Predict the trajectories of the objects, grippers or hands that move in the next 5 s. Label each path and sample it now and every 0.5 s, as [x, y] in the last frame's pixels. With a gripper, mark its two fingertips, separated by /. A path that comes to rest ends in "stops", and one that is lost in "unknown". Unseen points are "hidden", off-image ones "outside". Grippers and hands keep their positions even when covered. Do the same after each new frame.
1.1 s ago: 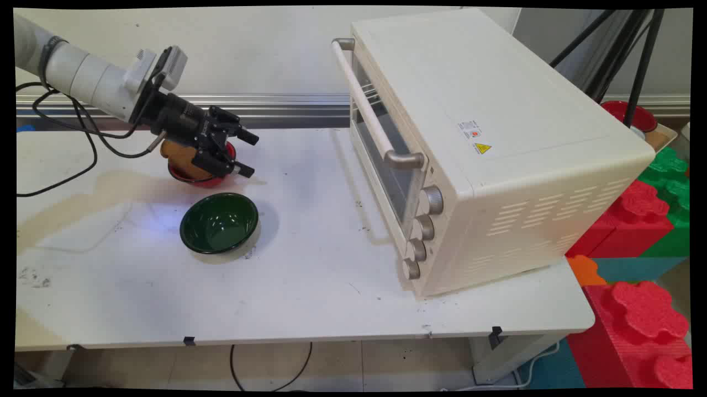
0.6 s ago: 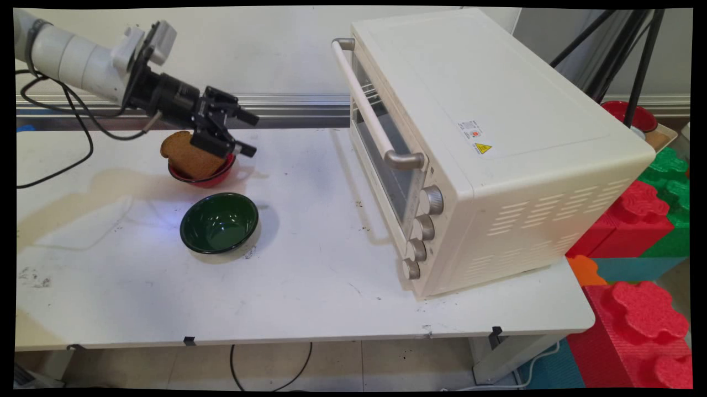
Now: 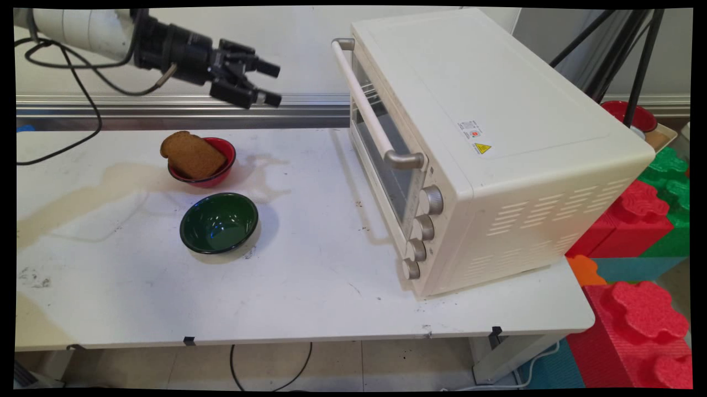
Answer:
toaster oven glass door with handle: [380, 141] [380, 141] [380, 141] [380, 141] [380, 141] [376, 142] [365, 144] [356, 148] [345, 155] [336, 163] [328, 172]
black robot gripper: [277, 73]/[278, 101] [302, 42]/[307, 70] [320, 46]/[326, 66] [336, 57]/[342, 69] [352, 68]/[358, 72] [350, 75]/[354, 76] [335, 84]/[339, 85] [317, 92]/[322, 94] [298, 107]/[301, 109] [285, 126]/[287, 129] [274, 145]/[276, 148]

